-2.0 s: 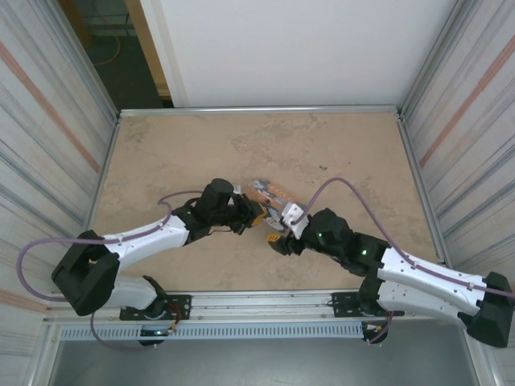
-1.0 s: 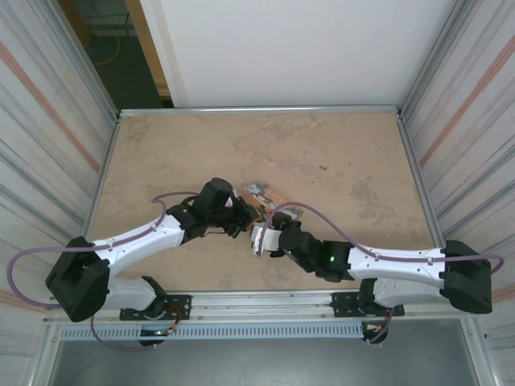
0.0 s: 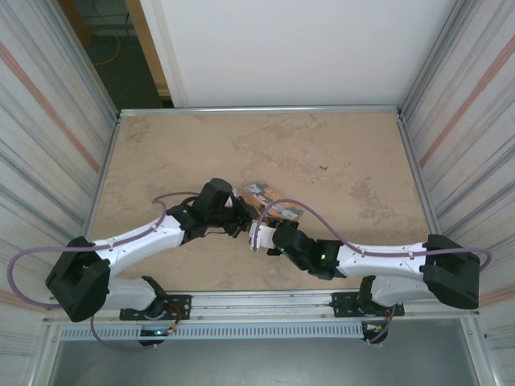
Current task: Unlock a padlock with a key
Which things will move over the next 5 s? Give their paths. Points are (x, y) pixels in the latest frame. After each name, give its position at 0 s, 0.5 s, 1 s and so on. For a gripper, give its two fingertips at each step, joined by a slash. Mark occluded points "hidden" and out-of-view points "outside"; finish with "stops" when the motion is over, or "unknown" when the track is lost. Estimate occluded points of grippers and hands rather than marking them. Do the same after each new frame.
orange LOVE tin box: (272, 204) (272, 203) (272, 202) (272, 202) (273, 202) (274, 203) (276, 201) (280, 198) (286, 197) stops
small blue padlock: hidden hidden hidden hidden (264, 219) (268, 223) (272, 225) (281, 223) (288, 224) stops
small silver key: hidden hidden hidden hidden hidden hidden (278, 230) (285, 229) (292, 231) stops
robot's left gripper: (260, 216)/(261, 215) (259, 215)/(260, 214) (259, 215)/(260, 213) (259, 214)/(260, 213) (259, 214)/(260, 213) (265, 221)/(266, 220) (259, 231)/(265, 224) (235, 216)/(245, 207) (221, 207)/(233, 201) (219, 205)/(238, 200) (229, 199)/(250, 195)
robot's right gripper: (264, 222)/(265, 219) (264, 220)/(264, 219) (263, 219)/(264, 219) (263, 219)/(263, 219) (263, 219)/(263, 219) (269, 227)/(269, 226) (275, 229)/(276, 229) (284, 229)/(285, 229) (292, 235)/(292, 235) (292, 235)/(300, 236) (298, 220)/(318, 225)

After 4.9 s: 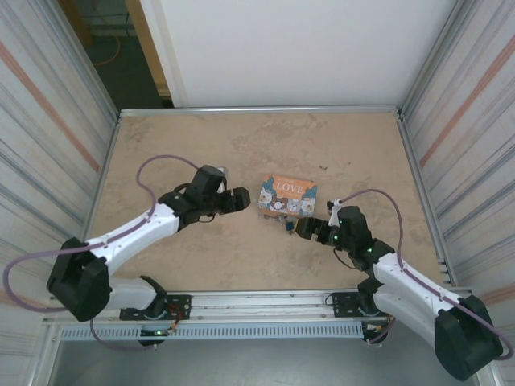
orange LOVE tin box: (287, 197) (287, 197) (287, 197) (280, 198) (267, 204) stops
small silver key: (291, 232) (291, 232) (291, 232) (290, 233) (286, 234) hidden hidden hidden hidden hidden (273, 239)
robot's left gripper: (226, 200)/(246, 195) (246, 191)/(266, 187) (250, 199)/(270, 195) (247, 206)/(266, 201) (237, 217)/(257, 211) (232, 209)/(251, 204) (252, 197)/(261, 194) (256, 200)/(264, 197) stops
robot's right gripper: (297, 222)/(316, 226) (298, 207)/(319, 213) (294, 200)/(314, 203) (284, 196)/(304, 195) (268, 191)/(287, 187) (285, 197)/(304, 193) (270, 230)/(290, 223) (262, 231)/(281, 223) (263, 234)/(280, 225) (268, 229)/(281, 224) (264, 226)/(273, 223)

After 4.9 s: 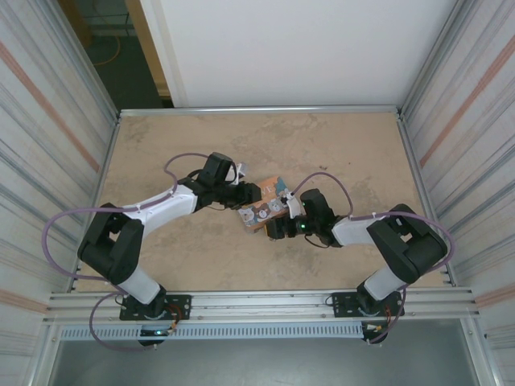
orange LOVE tin box: (266, 204) (266, 204) (265, 204) (264, 204) (259, 203) (255, 203) (252, 203) stops
small blue padlock: hidden (271, 232) (270, 233) (268, 233) (269, 228) (271, 220) (276, 214) (287, 220) (294, 237) (296, 252) (296, 257)
small silver key: (274, 239) (271, 239) (268, 239) (266, 240) (266, 234) (267, 225) (272, 220) (283, 226) (290, 243) (292, 259) (293, 265)
robot's left gripper: (256, 199)/(263, 196) (255, 198)/(262, 195) (255, 198)/(262, 195) (253, 203)/(260, 200) (254, 207)/(261, 204) (254, 209)/(260, 206) (251, 208)/(258, 205) (240, 200)/(250, 195) (216, 198)/(228, 193) (201, 206)/(216, 201) (198, 209)/(215, 203)
robot's right gripper: (264, 227)/(274, 223) (266, 226)/(273, 223) (270, 227)/(272, 226) (271, 224)/(271, 224) (274, 219)/(274, 219) (275, 213)/(276, 213) (281, 208)/(281, 208) (294, 212)/(294, 212) (299, 234)/(300, 234) (299, 245)/(299, 245) (298, 250)/(299, 250)

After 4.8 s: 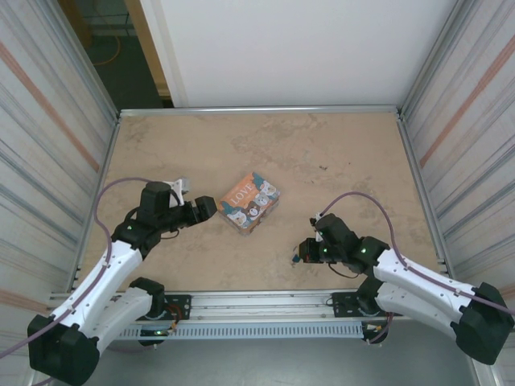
robot's left gripper: (200, 208)/(215, 202) (195, 210)/(216, 203) (195, 210)/(216, 204) (192, 210)/(213, 203) (178, 206)/(197, 195) (170, 205)/(191, 194) (160, 204)/(183, 193) (145, 203)/(171, 192) (134, 195)/(163, 186) stops
robot's right gripper: (299, 249)/(299, 249) (297, 250)/(297, 250) (293, 252)/(293, 252) (293, 253)/(295, 253) (289, 234)/(299, 234) (305, 218)/(323, 218) (317, 211)/(344, 213) (325, 206)/(354, 209) (335, 190)/(366, 190) (345, 188)/(375, 191) (345, 188)/(373, 190)

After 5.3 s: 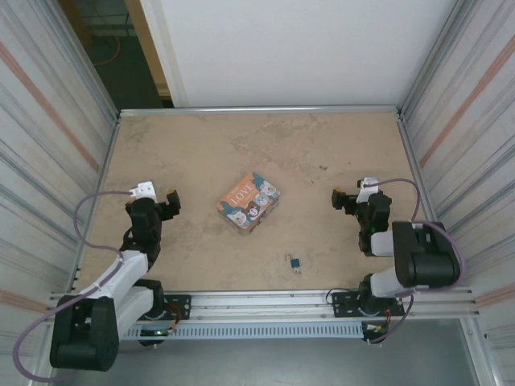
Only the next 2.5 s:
robot's left gripper: (138, 197)/(167, 189) (141, 191)/(170, 186) (151, 183)/(180, 182) (159, 185)/(187, 187) (152, 176)/(179, 175) (157, 178)/(184, 178)
robot's right gripper: (340, 186)/(367, 187) (343, 171)/(370, 171) (344, 176)/(370, 178) stops

